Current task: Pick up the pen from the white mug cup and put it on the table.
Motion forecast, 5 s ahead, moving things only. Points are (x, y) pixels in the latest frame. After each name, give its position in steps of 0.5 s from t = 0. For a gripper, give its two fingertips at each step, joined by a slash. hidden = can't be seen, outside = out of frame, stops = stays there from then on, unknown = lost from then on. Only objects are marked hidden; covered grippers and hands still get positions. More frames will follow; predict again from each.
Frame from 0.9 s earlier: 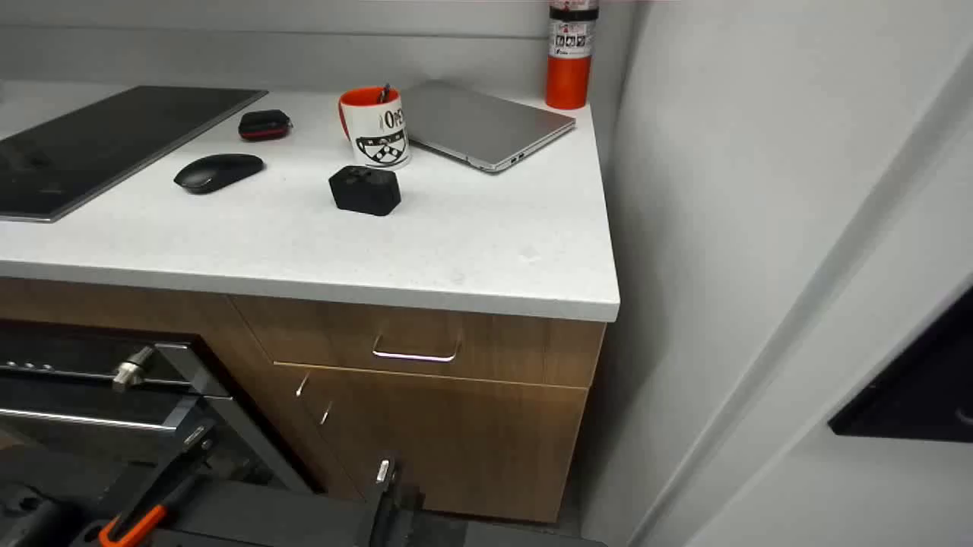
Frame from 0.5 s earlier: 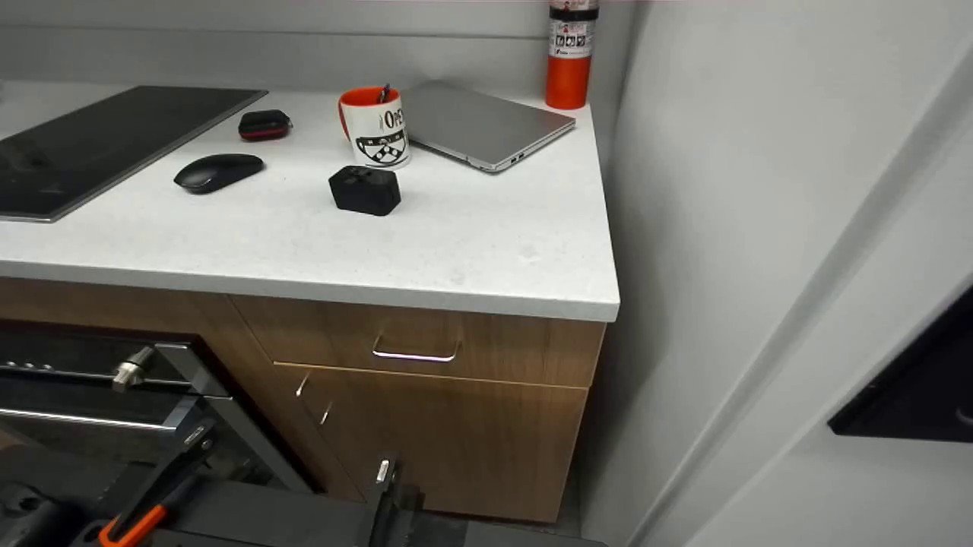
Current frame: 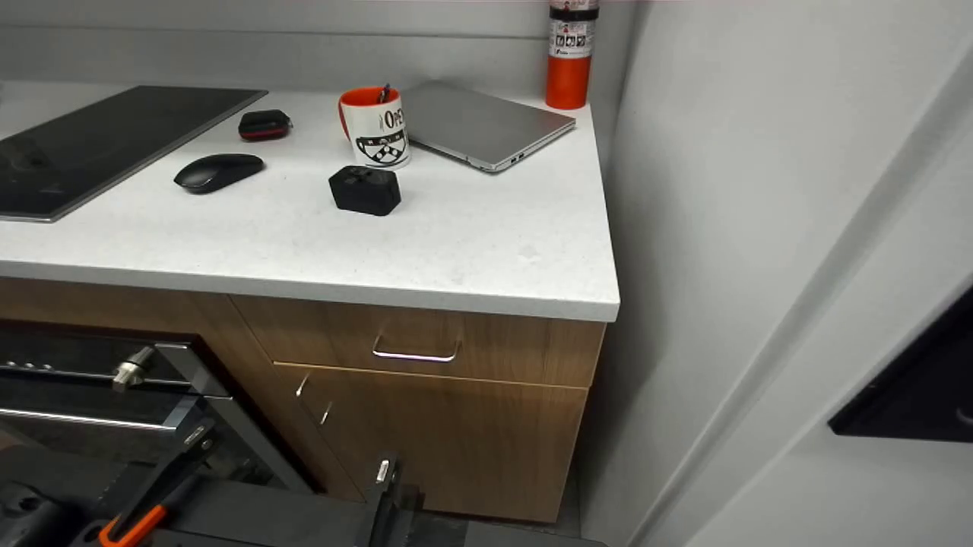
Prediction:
black pen: (379, 120) (379, 120) (379, 120) (379, 120) (379, 120) (379, 120) (379, 119) (384, 93) (416, 47) (482, 97) (500, 137)
gripper: outside (335, 49)/(262, 19) (344, 53)/(276, 23) (395, 91)/(346, 62) (410, 104)/(369, 71) (401, 105)/(373, 79) (385, 97)/(380, 91) (387, 74)/(381, 69) outside (487, 64)/(478, 62) (480, 106)/(473, 106)

